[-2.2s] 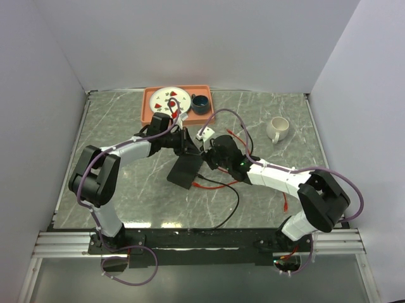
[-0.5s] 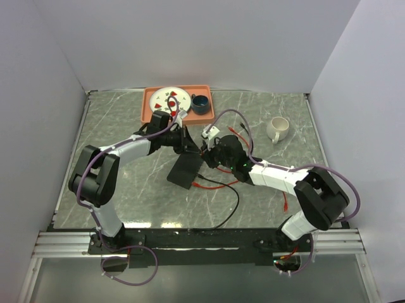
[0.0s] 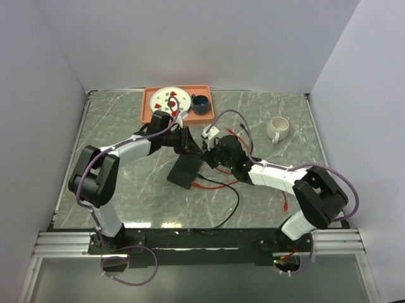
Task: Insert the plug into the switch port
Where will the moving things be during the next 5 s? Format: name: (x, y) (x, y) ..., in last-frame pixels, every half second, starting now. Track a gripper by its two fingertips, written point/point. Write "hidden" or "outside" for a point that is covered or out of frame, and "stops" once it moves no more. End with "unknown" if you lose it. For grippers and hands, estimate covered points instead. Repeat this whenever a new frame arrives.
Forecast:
red cable: (238, 158) (230, 167) (228, 164) (238, 166) (241, 166) (241, 165) stops
robot's left gripper: (200, 152)/(202, 151) (169, 137)/(181, 131) (170, 142)/(181, 135) (167, 145)/(180, 138) (163, 156)/(177, 150) (165, 158)/(177, 153) (187, 155)/(195, 152) (201, 161)/(204, 160) (202, 162)/(206, 161) (206, 162)/(206, 162) (206, 162)/(206, 162)
robot's right gripper: (202, 156)/(202, 156) (195, 173)/(196, 172) (207, 184)/(207, 183) (211, 173)/(212, 173) (212, 179)/(213, 178) (206, 171)/(207, 170) (204, 166)/(205, 165) (205, 166)/(206, 165) (206, 166)/(208, 165) (206, 167)/(209, 164) (207, 167)/(215, 160)

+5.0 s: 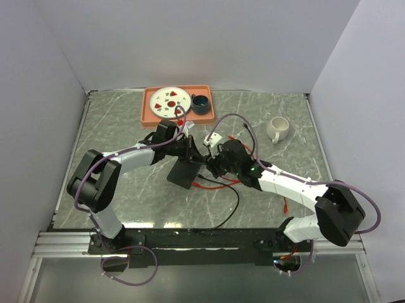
robot's left gripper: (206, 162)/(206, 162) (205, 162)/(206, 162) (205, 163)/(205, 163) (204, 163)/(204, 163) (181, 156)/(194, 151) (169, 157)/(181, 154) (172, 158)/(183, 155) (174, 159)/(184, 156) stops
robot's right gripper: (207, 167)/(215, 160) (206, 171)/(210, 167) (207, 170)/(210, 167) (206, 169)/(207, 168) (210, 171)/(211, 170) (208, 169)/(209, 168) (206, 173)/(207, 172) (205, 172)/(206, 171) stops

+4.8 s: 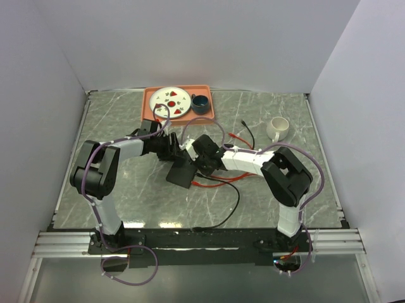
robot's left gripper: (176, 159)/(185, 156) (178, 159)/(183, 158) (180, 159)/(185, 158) (182, 160)/(186, 159) (182, 160)/(185, 159) (183, 160)/(186, 159) (184, 159)/(187, 158) stops

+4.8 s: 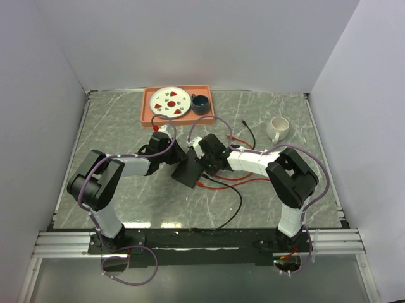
black network switch: (189, 168) (189, 168) (189, 168) (190, 167) (189, 166) (190, 168) (205, 176) stops
red cable: (241, 163) (241, 163) (241, 163) (241, 163) (241, 162) (242, 160) (251, 160) stops
red cable: (249, 183) (249, 183) (249, 183) (249, 183) (249, 182) (251, 179) (265, 172) stops
black cable: (235, 205) (235, 205) (234, 204) (234, 204) (234, 203) (239, 202) (259, 205) stops
robot's left gripper: (186, 158)/(189, 157) (186, 158)/(189, 157) (187, 157)/(190, 156) (188, 157)/(191, 156) (188, 157)/(191, 156) (181, 157)/(184, 156) (188, 164)/(197, 162) (177, 167)/(193, 162) (165, 162)/(182, 157) stops
robot's right gripper: (206, 171)/(207, 170) (205, 171)/(207, 170) (205, 171)/(206, 170) (206, 171)/(207, 170) (207, 171)/(208, 170) (202, 167)/(203, 166) (179, 135)/(184, 130) (185, 126)/(192, 121) (202, 122)/(211, 118) (202, 137)/(207, 134) (203, 142)/(209, 139)

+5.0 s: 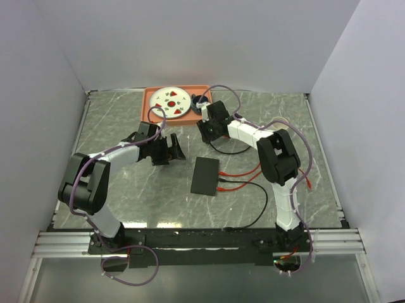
black network switch: (205, 176) (205, 176) (205, 176) (205, 176) (205, 176) (205, 176) (198, 182) (193, 186) (193, 184) (194, 180) (195, 180)
red cable: (251, 160) (251, 160) (251, 160) (251, 160) (251, 160) (251, 160) (245, 164) stops
red cable: (265, 172) (265, 172) (265, 172) (265, 172) (265, 172) (265, 172) (260, 176) (257, 179) (257, 179) (258, 182) (258, 184)
black cable: (259, 205) (259, 205) (259, 205) (259, 205) (259, 205) (259, 205) (254, 207) (250, 208) stops
black cable: (238, 144) (243, 149) (247, 154) (249, 156) (251, 160) (254, 168) (249, 169) stops
robot's left gripper: (169, 163)/(185, 157) (168, 162)/(184, 157) (167, 160)/(183, 155) (169, 159)/(184, 154) (174, 165)/(189, 160) (181, 167)/(195, 162) (184, 167)/(197, 162) (178, 168)/(190, 165) (179, 177)/(191, 174) (187, 167)/(195, 165) (188, 166)/(196, 164)
robot's right gripper: (203, 141)/(209, 138) (206, 141)/(206, 141) (217, 148)/(217, 148) (217, 149)/(217, 149) (223, 156)/(223, 156) (226, 171)/(226, 171) (214, 177)/(214, 177) (211, 176)/(211, 176) (213, 175)/(213, 175) (216, 174)/(216, 174) (217, 175)/(217, 175)

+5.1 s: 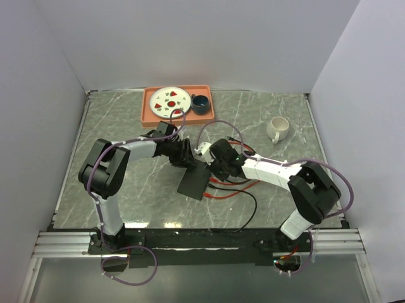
red cable: (258, 184) (259, 187) (259, 188) (259, 191) (259, 192) (259, 192) (259, 192) (255, 194) stops
black cable: (247, 169) (248, 170) (250, 172) (254, 176) (253, 176) stops

